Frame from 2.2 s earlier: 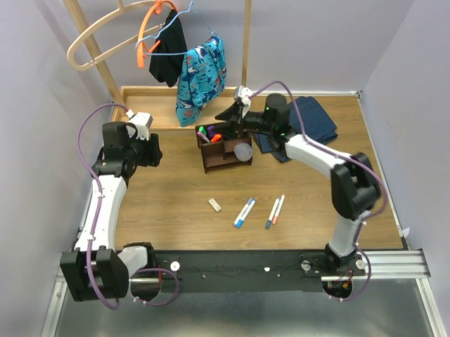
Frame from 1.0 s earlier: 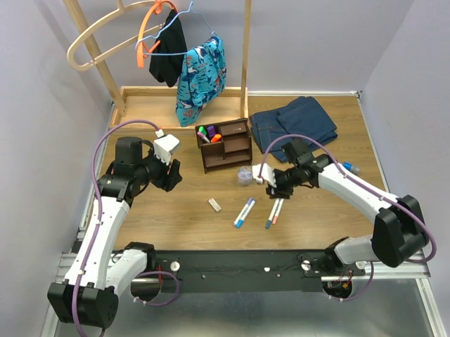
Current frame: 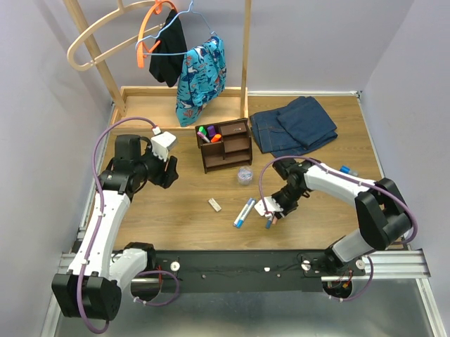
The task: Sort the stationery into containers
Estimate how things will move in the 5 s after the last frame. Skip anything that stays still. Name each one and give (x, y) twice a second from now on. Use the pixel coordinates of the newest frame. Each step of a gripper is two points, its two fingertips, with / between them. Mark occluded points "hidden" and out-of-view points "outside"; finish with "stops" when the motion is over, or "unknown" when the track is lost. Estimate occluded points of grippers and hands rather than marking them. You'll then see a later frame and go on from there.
white marker with peach cap: (278, 209) (278, 210) (269, 188) (240, 136) (212, 109) (208, 117) (208, 126) (209, 134) (210, 136) stops
robot's left gripper: (166, 167)/(178, 175) (165, 167)/(177, 174) (165, 164)/(177, 171) (167, 162)/(180, 168) (162, 167)/(174, 172) (156, 163)/(168, 168) (156, 165)/(169, 170) (157, 164)/(169, 169) (157, 158)/(170, 163) (158, 156)/(171, 162) (153, 160)/(166, 165)
robot's right gripper: (278, 216)/(274, 211) (280, 222)/(276, 218) (278, 210)/(277, 209) (232, 133)/(232, 132) (206, 101)/(206, 100) (203, 110)/(203, 109) (204, 122)/(204, 121) (205, 135)/(206, 129) (219, 134)/(220, 123) (274, 211)/(269, 202) (274, 225)/(266, 218)

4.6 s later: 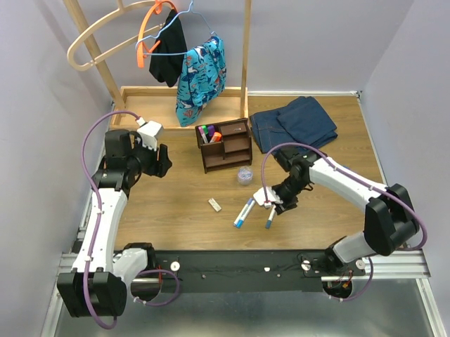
white marker with grey-blue cap: (272, 213) (272, 213) (272, 213) hidden (224, 121) (207, 118) (208, 132) (208, 135) stops
robot's left gripper: (158, 157)/(171, 163) (151, 160)/(165, 165) (148, 160)/(162, 164) (151, 161)/(165, 164) (152, 163)/(165, 166) (149, 166)/(162, 169) (148, 167)/(162, 170) (148, 163)/(162, 166) (153, 169)/(167, 171) (153, 170)/(166, 173) (148, 172)/(162, 174)
robot's right gripper: (277, 214)/(271, 206) (273, 224)/(266, 218) (269, 226)/(266, 223) (243, 178)/(242, 177) (205, 105)/(205, 104) (200, 107)/(200, 106) (204, 125)/(204, 124) (211, 123)/(213, 115) (242, 183)/(239, 175) (250, 216)/(244, 210) (248, 223)/(243, 218)

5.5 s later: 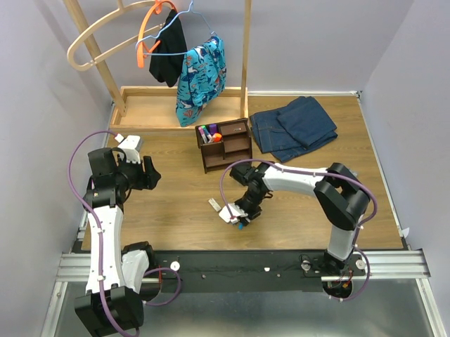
white marker with bright blue cap: (247, 216) hidden (217, 126) (209, 123) (202, 121) (205, 127) (206, 132) stops
robot's left gripper: (145, 172)/(160, 174) (146, 172)/(160, 174) (152, 165)/(165, 167) (150, 161)/(163, 163) (149, 166)/(162, 167) (147, 166)/(160, 168) (147, 165)/(160, 167) (152, 158)/(164, 159) (185, 156)/(197, 163) (229, 180)/(239, 189) (244, 193)/(250, 199)
robot's right gripper: (244, 226)/(239, 221) (248, 229)/(247, 228) (207, 125)/(206, 124) (190, 110)/(190, 109) (198, 113)/(198, 112) (199, 123)/(199, 122) (202, 130)/(203, 128) (210, 117)/(213, 107) (246, 144)/(256, 134) (288, 124)/(308, 124) (298, 132)/(318, 133)

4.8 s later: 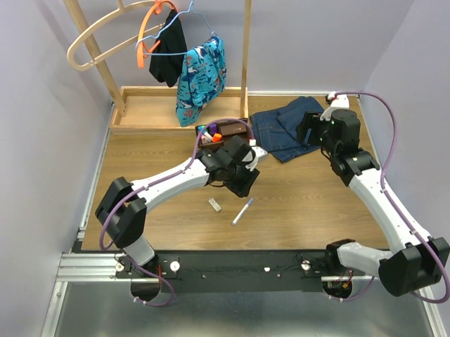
white marker with lavender cap: (243, 211) (243, 211) (243, 211) (243, 211) (243, 208) (242, 180) (221, 121) (218, 114) (218, 125) (217, 131) (216, 131)
robot's left gripper: (239, 188)/(247, 195) (248, 201)/(253, 207) (249, 200)/(254, 205) (249, 201)/(253, 205) (250, 203)/(251, 204) (257, 164)/(257, 165) (225, 107)/(225, 108) (220, 101)/(221, 101) (217, 121)/(217, 122) (211, 115)/(220, 119) (209, 126)/(217, 139)
robot's right gripper: (298, 127)/(317, 128) (298, 136)/(317, 137) (303, 136)/(322, 138) (303, 140)/(321, 142) (304, 140)/(322, 143) (305, 134)/(323, 134) (303, 127)/(321, 128) (301, 128)/(319, 127) (299, 131)/(317, 130) (299, 131)/(317, 129) (297, 135)/(314, 130)

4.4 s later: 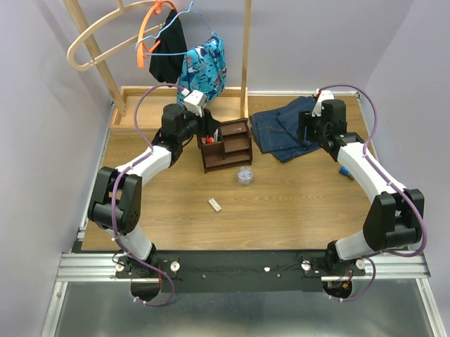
clear jar of paper clips: (245, 176) (245, 176) (245, 176) (245, 176) (245, 176) (245, 176) (246, 175) (251, 174) (256, 174) stops
robot's left gripper: (211, 118)/(219, 122) (206, 114)/(216, 125) (217, 186)/(217, 199) (214, 185)/(218, 195) (215, 176)/(221, 184) (214, 175)/(221, 182) (216, 174)/(224, 182) (217, 174)/(225, 181) (217, 173)/(225, 181) (211, 165)/(219, 175) (187, 157)/(197, 166)
robot's right gripper: (299, 131)/(316, 130) (298, 134)/(316, 129) (288, 152)/(301, 146) (264, 174)/(270, 164) (249, 170)/(250, 168) (245, 168)/(246, 166) (252, 170)/(252, 169) (262, 172)/(263, 171) (268, 178)/(270, 170) (259, 169)/(258, 155) (253, 181)/(248, 165)

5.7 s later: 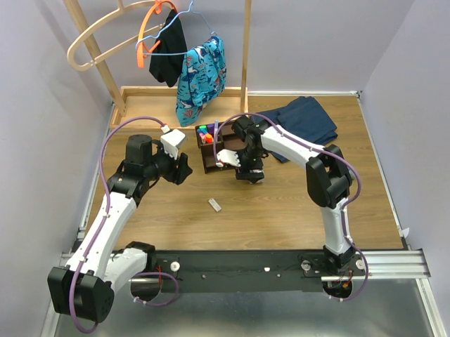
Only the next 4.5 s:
clear jar of paper clips: (255, 175) (255, 177) (245, 164) (232, 146) (231, 140) stops
robot's left gripper: (181, 162)/(192, 170) (182, 161)/(193, 168) (183, 159)/(194, 166) (184, 158)/(195, 165) (186, 158)/(196, 165) (188, 159)/(198, 166) (188, 159)/(198, 166) (188, 160)/(198, 167) (188, 159)/(198, 166) (187, 155)/(198, 162)
robot's right gripper: (252, 183)/(248, 168) (252, 184)/(250, 172) (239, 169)/(241, 154) (228, 151)/(237, 140) (227, 146)/(236, 135) (226, 144)/(236, 133) (224, 141)/(233, 131) (224, 144)/(235, 131) (225, 143)/(238, 129) (229, 156)/(240, 139)

